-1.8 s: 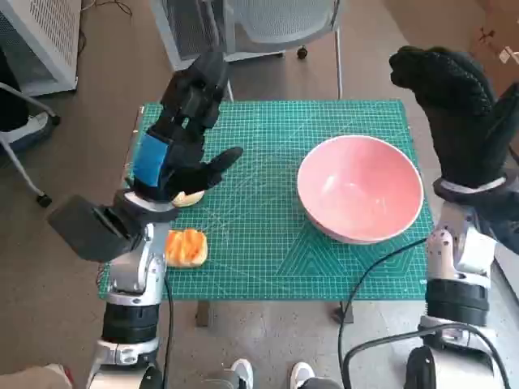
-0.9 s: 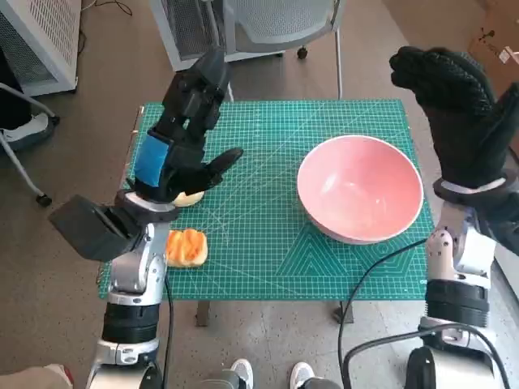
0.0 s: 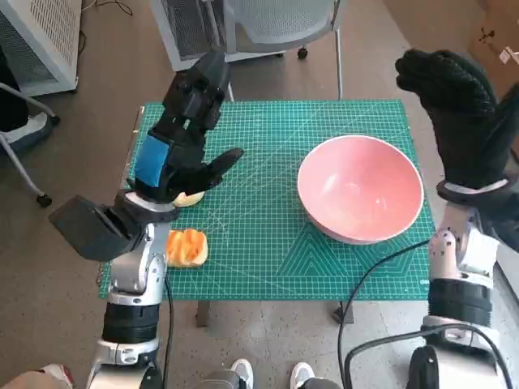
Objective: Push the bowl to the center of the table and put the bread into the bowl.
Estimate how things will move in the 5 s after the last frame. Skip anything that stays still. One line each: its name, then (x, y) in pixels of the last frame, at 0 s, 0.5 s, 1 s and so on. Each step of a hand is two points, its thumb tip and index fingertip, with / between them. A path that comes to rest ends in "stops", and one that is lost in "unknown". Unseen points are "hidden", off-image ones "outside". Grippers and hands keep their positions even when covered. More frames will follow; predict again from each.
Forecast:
pink bowl: (360, 190) (360, 190) (360, 190) (360, 190) (360, 190) (345, 193) (327, 197) (306, 200) (289, 201) stops
left robot hand: (242, 152)/(220, 51) (240, 152)/(219, 51) (240, 152)/(218, 53) (238, 154)/(216, 55) (234, 158)/(210, 59) (227, 161)/(200, 62) (219, 163)/(190, 65) (213, 166)/(182, 67) (208, 167)/(173, 69) (206, 168)/(168, 70) (206, 169)/(168, 70)
right robot hand: (517, 86)/(438, 54) (517, 91)/(461, 56) (513, 103)/(462, 89) (500, 129)/(458, 124) (482, 142)/(443, 139) (450, 144)/(414, 143) (417, 142)/(385, 142) (396, 126)/(362, 127) (378, 114)/(344, 116) (381, 101)/(345, 103) (436, 63)/(382, 52)

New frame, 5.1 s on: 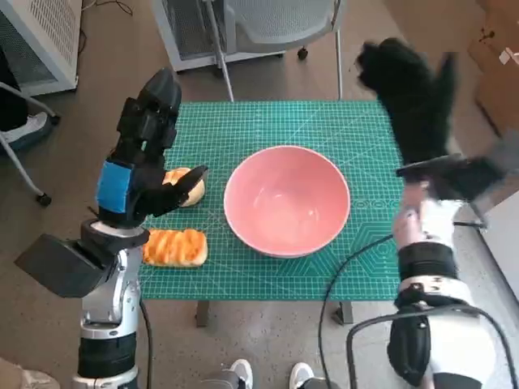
long ridged bread: (175, 247) (175, 247) (175, 247) (175, 247) (175, 247) (175, 247) (175, 245) (172, 243) (169, 232) (181, 186) (224, 183)
left robot hand: (206, 169)/(168, 70) (205, 175)/(174, 66) (169, 230)/(175, 132) (163, 268)/(180, 181) (160, 280)/(191, 205) (165, 277)/(195, 211) (171, 270)/(197, 216) (172, 266)/(197, 223) (165, 256)/(197, 211) (175, 212)/(209, 160) (218, 209)/(254, 162)
right robot hand: (450, 54)/(391, 40) (515, 74)/(429, 39) (513, 78)/(428, 43) (499, 77)/(417, 46) (490, 78)/(411, 47) (484, 80)/(407, 51) (481, 81)/(405, 53) (483, 81)/(405, 53) (483, 83)/(405, 55) (482, 86)/(407, 58) (490, 91)/(413, 60)

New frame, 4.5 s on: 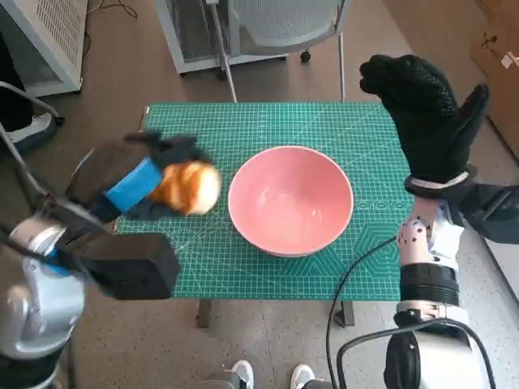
long ridged bread: (181, 186) (224, 183) (268, 181) (281, 182) (284, 203) (285, 216) stops
left robot hand: (175, 212)/(209, 160) (218, 209)/(254, 162) (260, 206)/(299, 163) (274, 206)/(313, 167) (278, 214)/(321, 160) (265, 215)/(306, 150) (227, 206)/(259, 133) (189, 197)/(212, 117) (168, 196)/(186, 117) (173, 209)/(194, 141) (176, 210)/(195, 155)
right robot hand: (482, 86)/(407, 58) (490, 91)/(413, 60) (499, 96)/(419, 63) (513, 99)/(431, 62) (503, 99)/(424, 64) (497, 99)/(419, 65) (496, 97)/(417, 65) (495, 96)/(415, 64) (493, 94)/(414, 64) (491, 92)/(413, 62) (497, 93)/(418, 62)

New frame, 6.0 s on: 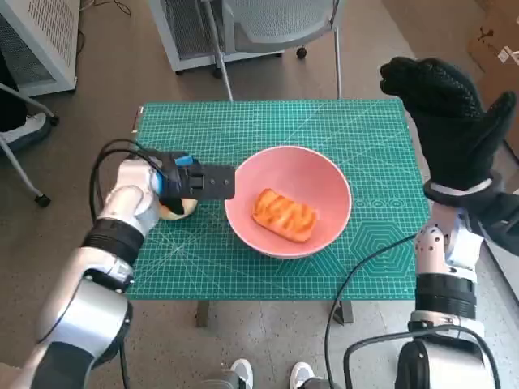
round bread bun: (176, 200) (175, 171) (174, 143) (220, 161) (265, 178) (283, 187) (288, 189) (293, 190) (297, 188) stops
left robot hand: (182, 212)/(197, 183) (177, 188)/(200, 160) (172, 165)/(203, 136) (215, 181)/(248, 154) (259, 198)/(293, 172) (275, 207)/(310, 182) (276, 211)/(320, 161) (268, 187)/(302, 116) (254, 145)/(265, 60) (225, 117)/(216, 8) (223, 121)/(211, 6)
right robot hand: (509, 94)/(428, 61) (506, 94)/(425, 62) (502, 95)/(422, 63) (504, 98)/(423, 65) (506, 100)/(424, 67) (510, 103)/(428, 69) (514, 103)/(432, 67) (516, 100)/(436, 62) (517, 96)/(440, 57) (517, 70)/(436, 36) (514, 55)/(429, 24)

